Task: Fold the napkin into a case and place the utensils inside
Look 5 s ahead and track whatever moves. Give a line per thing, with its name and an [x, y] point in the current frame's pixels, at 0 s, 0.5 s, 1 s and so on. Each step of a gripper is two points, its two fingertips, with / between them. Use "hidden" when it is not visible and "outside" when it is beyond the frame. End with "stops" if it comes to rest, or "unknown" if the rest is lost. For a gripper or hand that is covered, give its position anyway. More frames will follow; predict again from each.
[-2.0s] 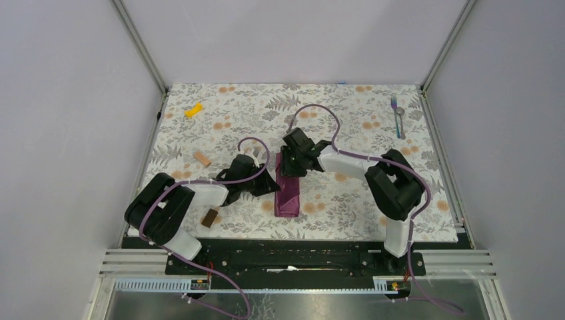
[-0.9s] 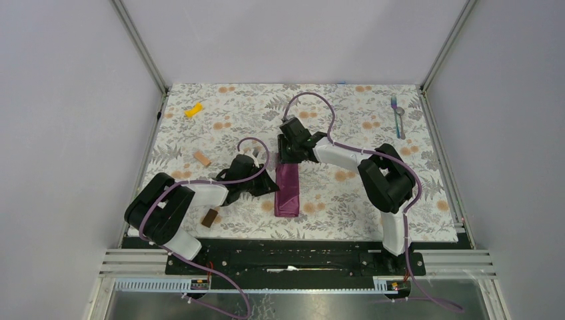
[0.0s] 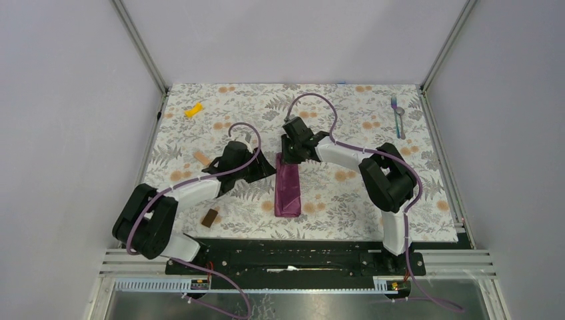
robot's left gripper: [266, 174]/[275, 170] [259, 179]/[268, 175] [254, 183]/[263, 179] [252, 185]/[263, 180] [251, 185]/[263, 180] [251, 185]/[262, 180] [250, 186]/[262, 181] [249, 186]/[261, 181] [250, 186]/[262, 181] [261, 180]/[270, 176] [281, 196]/[286, 192]

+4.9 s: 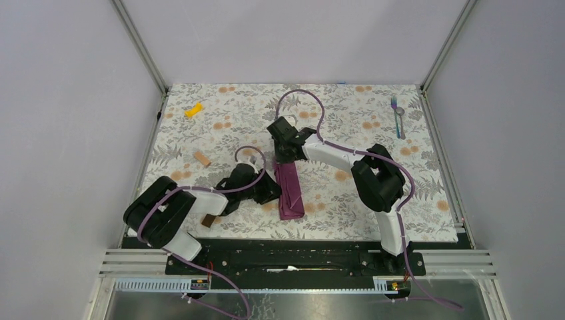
robot's left gripper: [279, 194]/[285, 190] [267, 164]/[273, 161] [270, 165]/[276, 165] [273, 167]/[279, 168] [273, 164]/[278, 165] [277, 162]/[277, 162] [277, 165]/[277, 165] stops

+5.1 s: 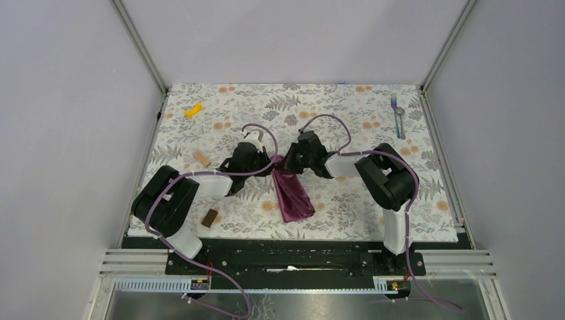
purple folded napkin: [291, 190] [288, 189] [285, 187] [286, 188] [284, 186] [282, 183] [282, 183] [282, 183] [282, 179] [282, 176] [282, 174]
robot's left gripper: [274, 165]/[274, 165] [270, 168]/[270, 168] [264, 162]/[270, 161] [267, 163]/[272, 163] [250, 163]/[257, 161] [261, 165]/[263, 164] [259, 168]/[262, 167] [262, 170]/[264, 169] stops
robot's right gripper: [276, 168]/[276, 168] [271, 164]/[271, 164] [270, 163]/[271, 165] [272, 166]/[272, 166] [270, 164]/[272, 165] [268, 164]/[268, 164] [267, 163]/[268, 165] [270, 166]/[270, 166] [269, 161]/[269, 161] [273, 166]/[273, 166] [265, 157]/[267, 158]

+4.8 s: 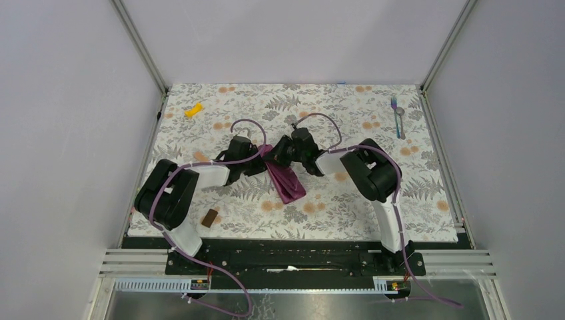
robot's left gripper: [264, 168]/[267, 168] [260, 181]/[265, 180] [267, 186]/[273, 183] [273, 186]/[278, 182] [273, 186]/[278, 182] [273, 186]/[278, 182] [275, 186]/[278, 183] [277, 186]/[278, 185] [277, 186]/[277, 186] [269, 189]/[274, 184] [271, 179]/[275, 175]
robot's right gripper: [263, 158]/[264, 158] [274, 160]/[284, 158] [279, 185]/[289, 177] [284, 188]/[294, 177] [283, 182]/[297, 168] [289, 188]/[301, 172] [290, 189]/[298, 178] [292, 183]/[292, 183] [284, 189]/[284, 189] stops

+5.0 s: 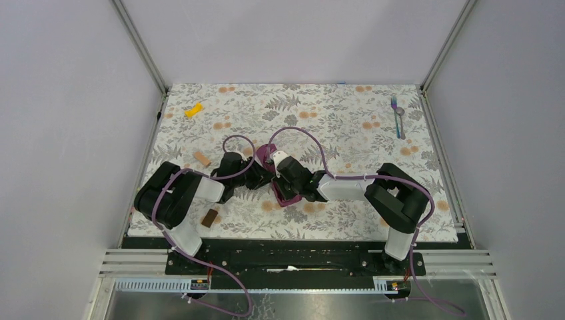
purple folded napkin: [278, 175] [278, 175] [277, 176] [276, 178] [277, 183] [279, 187] [293, 184] [304, 182] [318, 181] [323, 181] [324, 180]
robot's left gripper: [271, 179]/[274, 176] [271, 178]/[271, 178] [270, 180]/[270, 180] [270, 182]/[270, 182] [248, 164]/[258, 159] [237, 166]/[248, 162] [254, 179]/[262, 174] [273, 170]/[281, 166] [297, 167]/[304, 164] [313, 161]/[320, 159] [314, 161]/[321, 160]
robot's right gripper: [281, 191]/[281, 191] [276, 194]/[287, 186] [271, 194]/[283, 183] [276, 186]/[277, 186] [270, 186]/[270, 186] [286, 190]/[286, 190] [303, 186]/[303, 186] [310, 184]/[310, 184] [330, 178]/[332, 183] [330, 167]/[341, 169] [329, 195]/[332, 196]

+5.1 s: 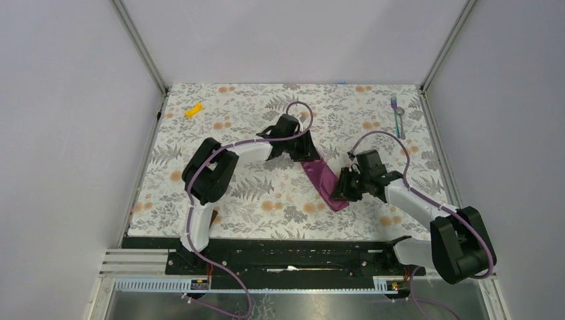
purple folded napkin: [324, 180] [323, 179] [321, 177] [326, 166] [327, 166] [323, 161] [312, 147] [297, 136] [296, 130] [295, 127] [294, 123]
robot's left gripper: [313, 159]/[319, 157] [312, 157]/[319, 155] [310, 156]/[317, 154] [281, 142]/[292, 140] [276, 163]/[286, 163] [276, 173]/[285, 171] [276, 172]/[285, 170] [276, 173]/[285, 171] [275, 169]/[284, 168] stops
robot's right gripper: [331, 197]/[334, 198] [336, 198]/[341, 200] [339, 194]/[344, 196] [344, 148]/[357, 150] [337, 178]/[349, 184] [327, 178]/[334, 184] [316, 151]/[321, 158] [299, 138]/[303, 146] [281, 139]/[283, 144] [278, 127]/[283, 135] [283, 123]/[289, 131]

